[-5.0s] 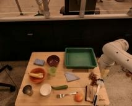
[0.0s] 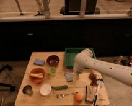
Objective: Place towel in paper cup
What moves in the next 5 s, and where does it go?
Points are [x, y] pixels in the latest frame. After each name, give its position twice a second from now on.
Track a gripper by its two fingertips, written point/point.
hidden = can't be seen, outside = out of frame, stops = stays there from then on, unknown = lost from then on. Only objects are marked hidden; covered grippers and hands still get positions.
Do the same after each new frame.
blue-grey cloth towel: [71, 77] [71, 77] [70, 77] [70, 76] [70, 76] [69, 76] [69, 76] [69, 76] [68, 75] stops
robot's right gripper: [74, 81]/[75, 68] [72, 81]/[73, 69] [71, 81]/[72, 69] [70, 82]/[72, 70] [70, 82]/[72, 71] [70, 83]/[72, 71] [70, 83]/[72, 72] [70, 81]/[72, 74] [71, 78]/[71, 77] [71, 76]/[71, 75] [69, 76]/[69, 75]

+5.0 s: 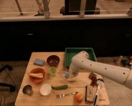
blue-grey cloth towel: [67, 75] [65, 76] [63, 77] [60, 78] [58, 79] [56, 80] [53, 81] [51, 83] [49, 84] [46, 85] [44, 86]
robot's right gripper: [69, 76]/[69, 75] [68, 77]/[68, 76] [67, 77]/[66, 76] [63, 78]/[63, 77] [59, 79]/[59, 78] [56, 81]/[56, 80] [54, 83]/[53, 81] [52, 84]/[51, 82] [50, 84]/[50, 83] [49, 85]/[49, 84] [48, 85]/[48, 84]

